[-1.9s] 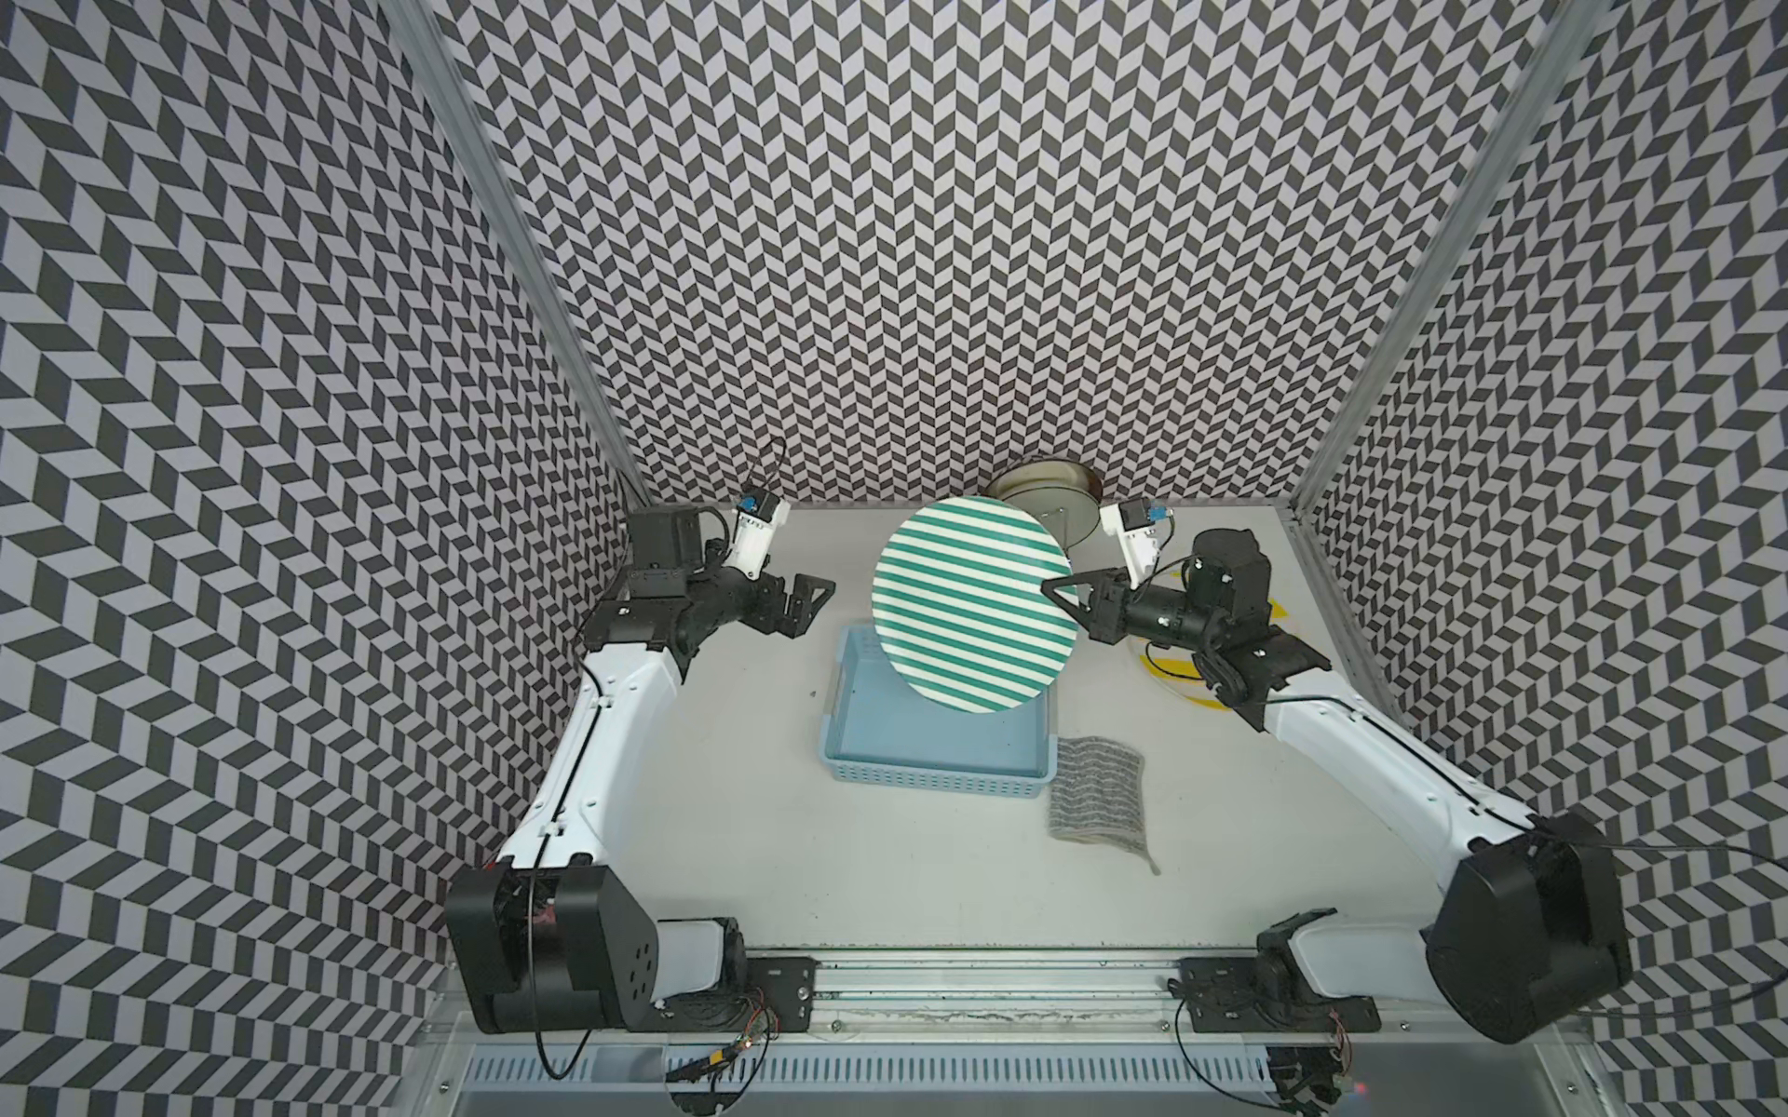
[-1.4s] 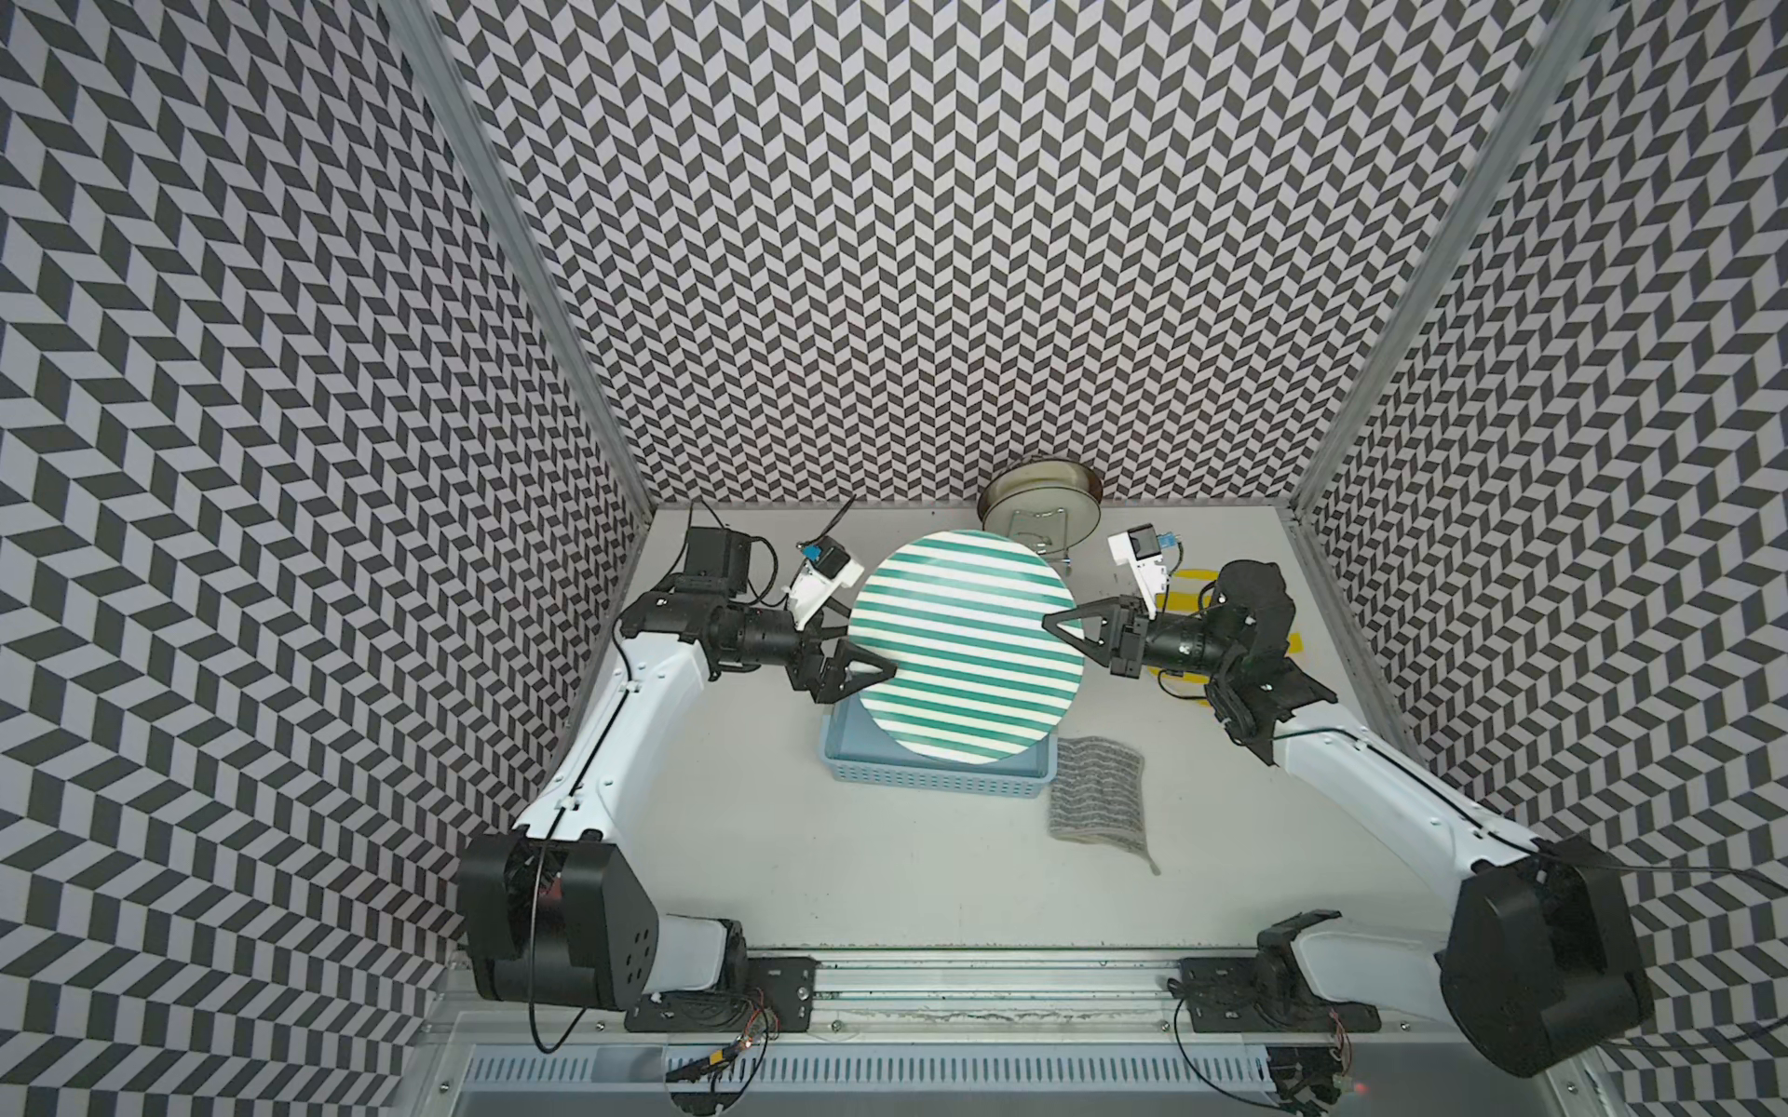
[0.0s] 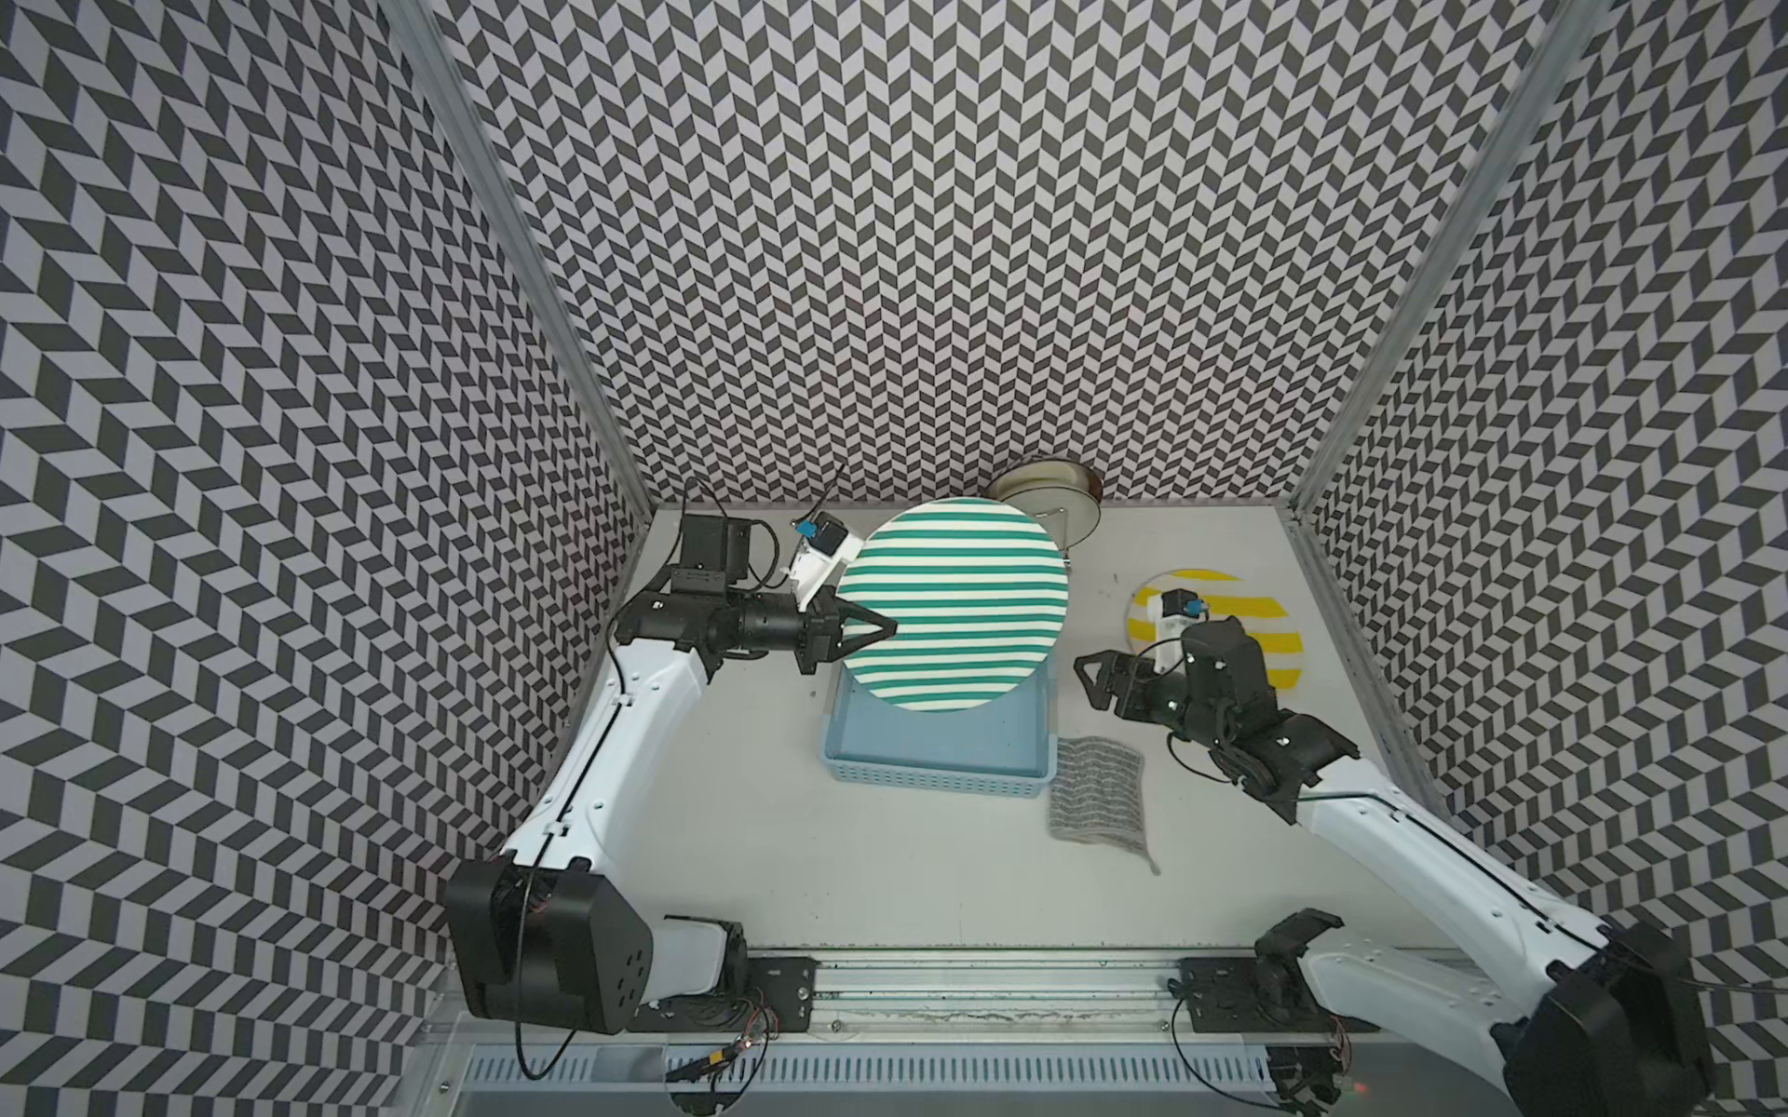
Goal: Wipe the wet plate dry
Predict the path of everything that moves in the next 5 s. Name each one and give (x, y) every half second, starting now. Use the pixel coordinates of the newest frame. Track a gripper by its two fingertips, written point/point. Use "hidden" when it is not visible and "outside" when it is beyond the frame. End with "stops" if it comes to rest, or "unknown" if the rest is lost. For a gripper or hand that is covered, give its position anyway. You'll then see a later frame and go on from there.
gray striped cloth: (1101, 796) (1104, 793) (1122, 757) (1062, 639) (908, 553) (964, 541) (962, 566) (963, 586) (973, 603) (945, 648) (898, 694)
robot's right gripper: (1075, 664)/(1125, 672) (1081, 779)/(1136, 789) (1125, 759)/(1130, 760) (1096, 606)/(1101, 605) (900, 536)/(905, 534) (969, 539)/(975, 539) (992, 560)/(998, 560) (876, 615)/(881, 612) (1001, 576)/(1006, 576) (945, 646)/(950, 644) (879, 697)/(884, 693)

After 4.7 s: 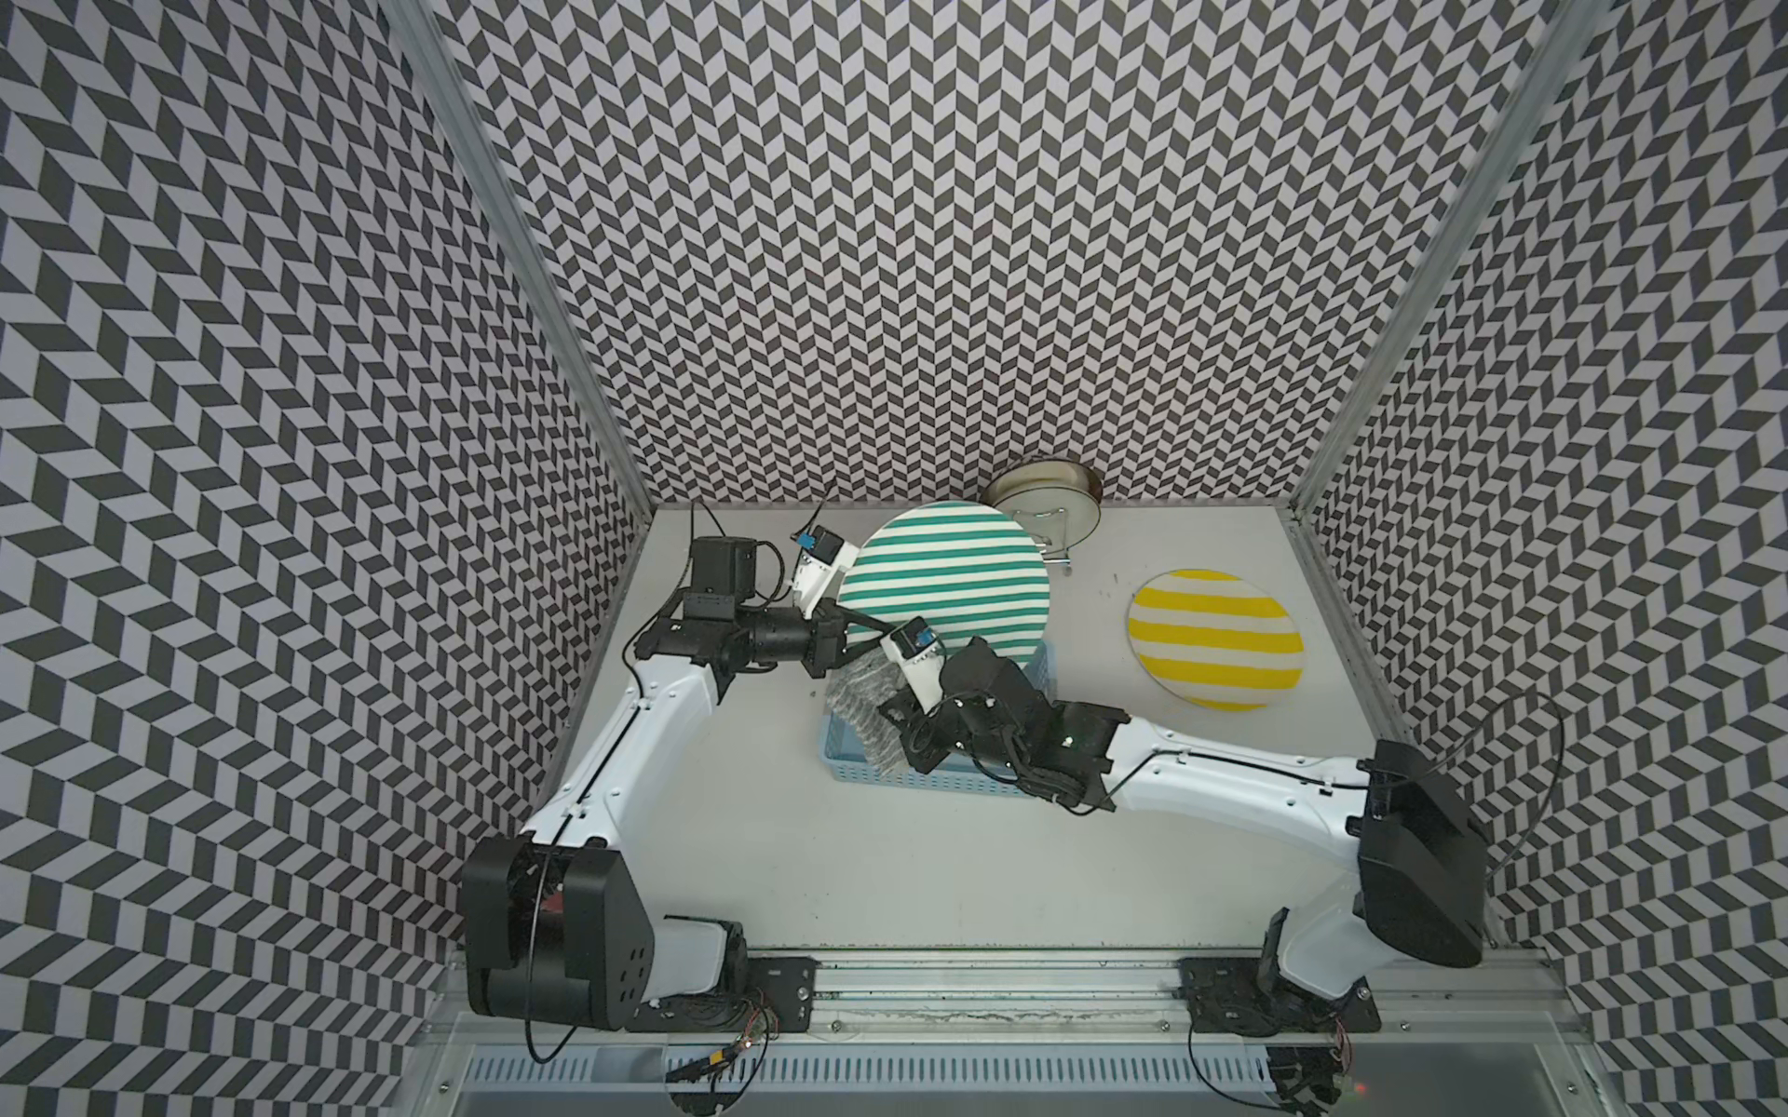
green and white striped plate: (944, 603) (944, 595) (953, 623) (972, 676) (1014, 771) (1018, 769) (1019, 761) (1008, 739) (981, 713) (955, 683) (945, 629)
gray striped cloth: (875, 709) (913, 684) (1101, 575) (1067, 589) (967, 645) (974, 661) (983, 669) (995, 656) (1014, 631) (1033, 608) (1042, 636)
robot's left gripper: (891, 630)/(893, 631) (892, 624)/(894, 625) (893, 640)/(894, 642) (905, 674)/(905, 677) (944, 749)/(944, 753) (952, 747)/(952, 750) (953, 745)/(953, 749) (942, 714)/(942, 718) (910, 701)/(910, 705) (883, 676)/(884, 680) (874, 636)/(874, 639)
robot's right gripper: (885, 700)/(889, 697) (925, 679)/(930, 676) (1104, 579)/(1109, 580) (1074, 594)/(1077, 594) (974, 657)/(974, 655) (962, 708)/(960, 705) (961, 713)/(959, 709) (982, 690)/(980, 687) (1013, 651)/(1012, 647) (1024, 633)/(1024, 629) (1025, 642)/(1025, 639)

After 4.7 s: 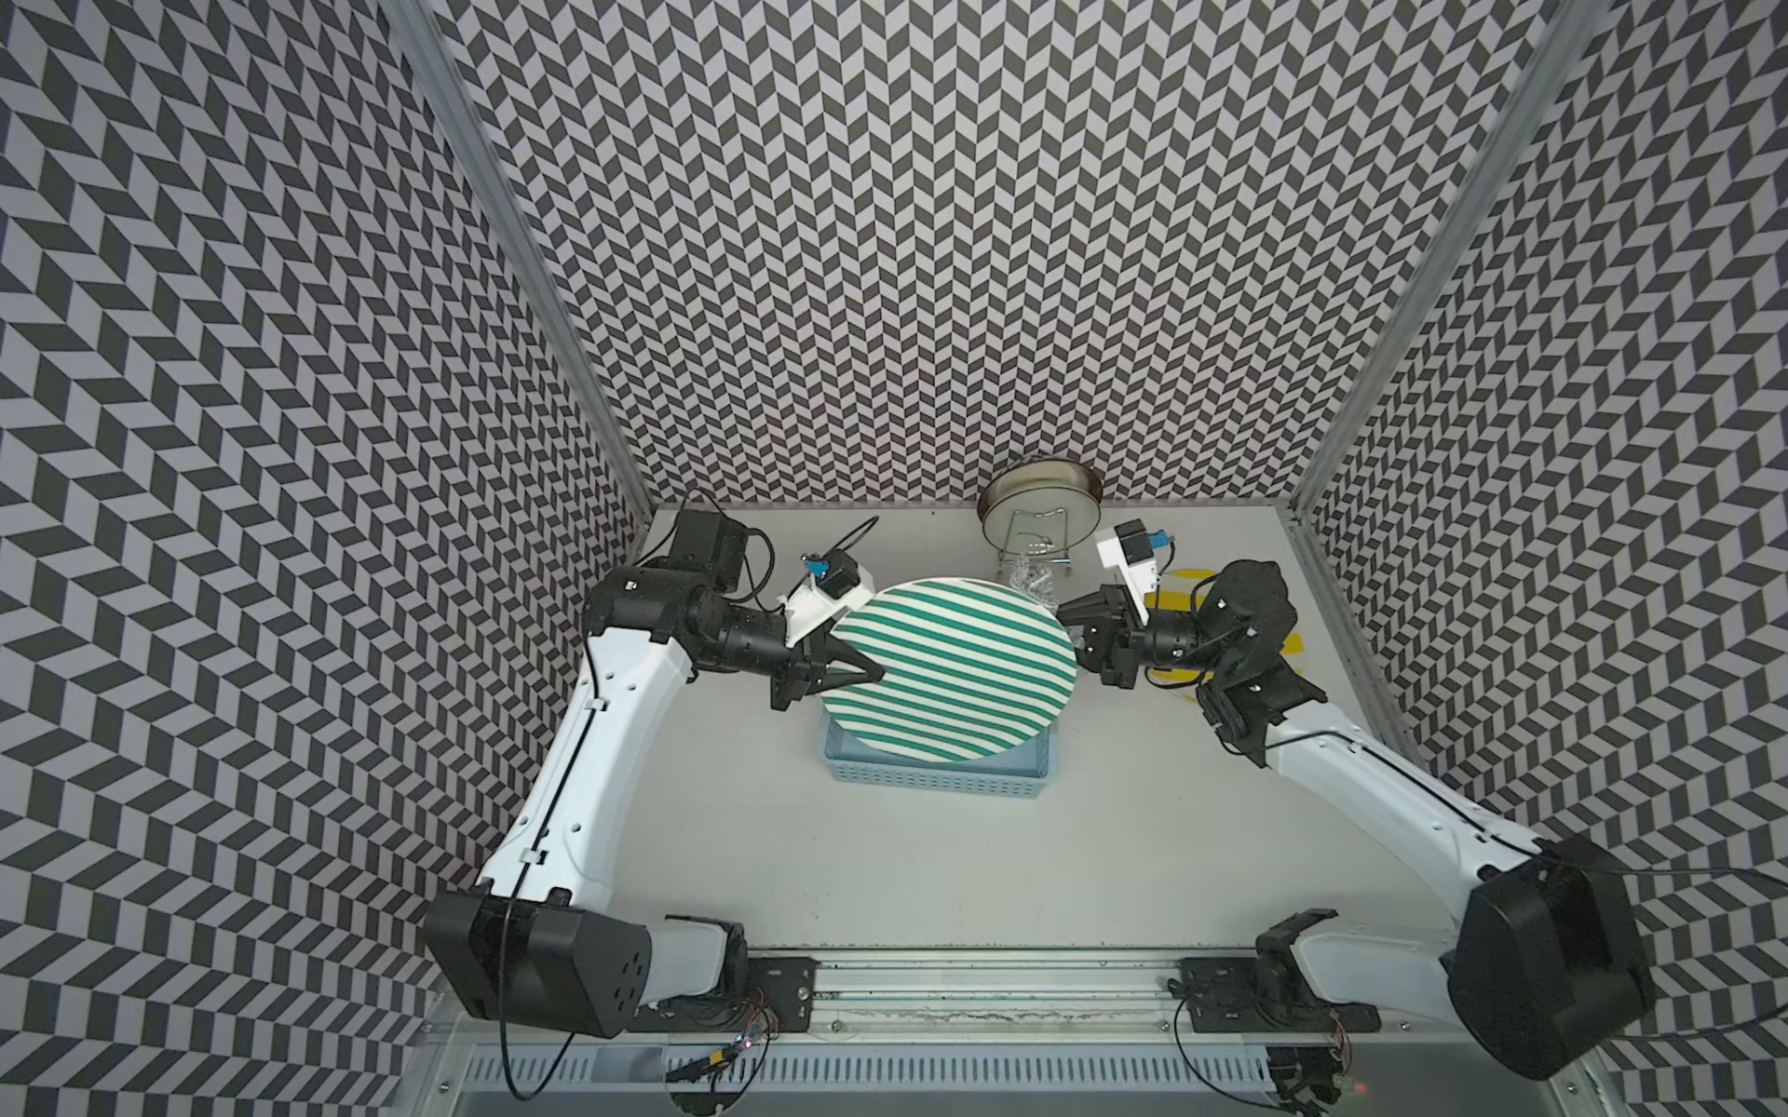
green and white striped plate: (947, 667) (944, 603) (936, 567) (930, 550) (936, 556) (936, 547) (928, 533) (900, 517) (898, 523) (902, 539) (939, 573)
gray striped cloth: (1037, 598) (1045, 662) (1028, 673) (995, 679) (950, 687) (886, 684) (858, 662) (995, 615) (1110, 707) (1123, 774) (1129, 774)
robot's left gripper: (878, 662)/(878, 666) (872, 616)/(873, 619) (873, 595)/(874, 596) (876, 581)/(876, 580) (885, 584)/(886, 583) (888, 581)/(889, 580) (884, 571)/(886, 569) (869, 551)/(871, 551) (855, 556)/(858, 556) (857, 569)/(859, 570) (882, 598)/(883, 599)
robot's right gripper: (1025, 630)/(1025, 626) (1025, 642)/(1025, 639) (1006, 646)/(1007, 644) (985, 649)/(988, 646) (943, 663)/(947, 659) (882, 657)/(886, 652) (856, 633)/(861, 629) (953, 627)/(959, 624) (1130, 705)/(1134, 706) (1109, 695)/(1172, 717) (1105, 633)/(1138, 636)

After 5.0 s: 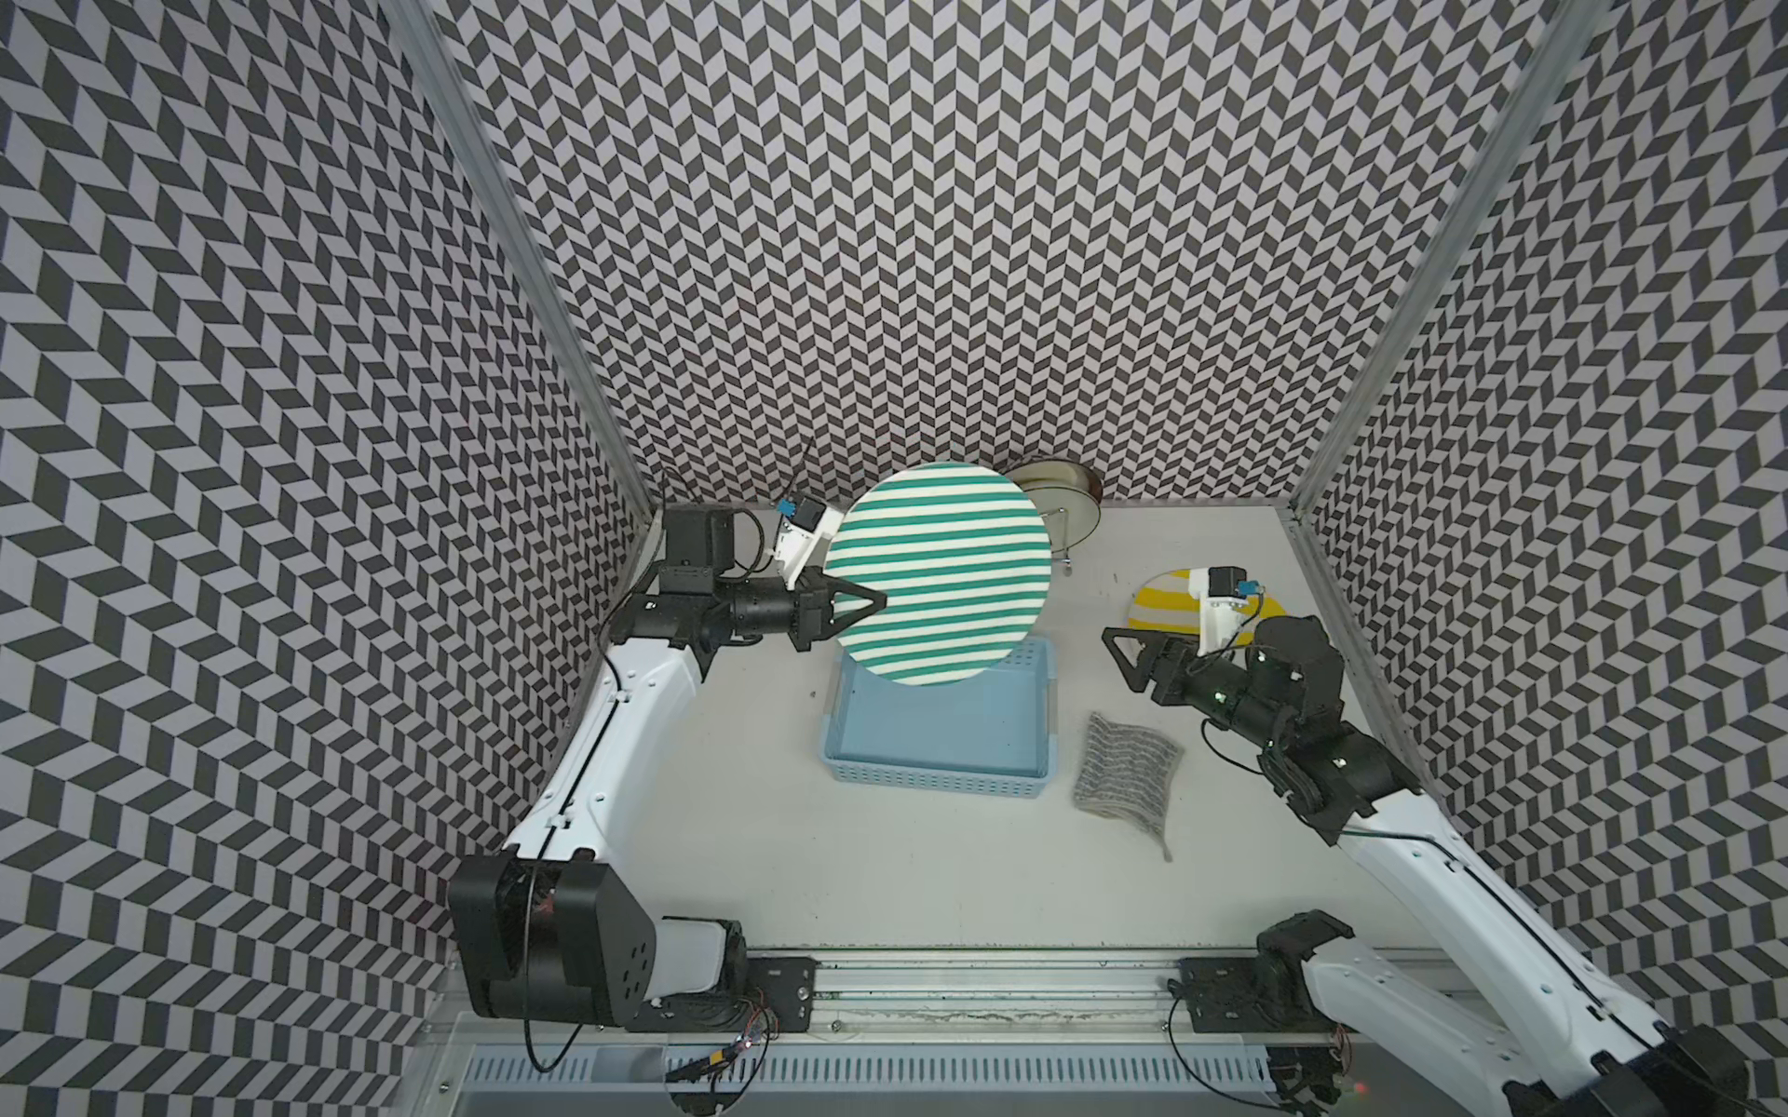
green and white striped plate: (939, 572) (995, 645) (1011, 610) (1148, 585) (1220, 599) (1222, 618) (1213, 630) stops
robot's left gripper: (882, 598)/(883, 599) (927, 656)/(927, 658) (922, 611)/(936, 652) (761, 527)/(822, 545) (748, 571)/(811, 584) (749, 577)/(812, 589) (749, 576)/(812, 588) (748, 595)/(811, 606) (733, 647)/(799, 655) (717, 653)/(786, 655) (712, 646)/(782, 643)
robot's right gripper: (1105, 633)/(1138, 636) (1081, 644)/(1095, 632) (1087, 626)/(1088, 625) (1254, 585)/(1255, 588) (1270, 634)/(1270, 637) (1259, 648)/(1259, 651) (1261, 654)/(1266, 683) (1273, 659)/(1285, 703) (1192, 578)/(1236, 602) (1192, 601)/(1262, 621) (1190, 629)/(1265, 641)

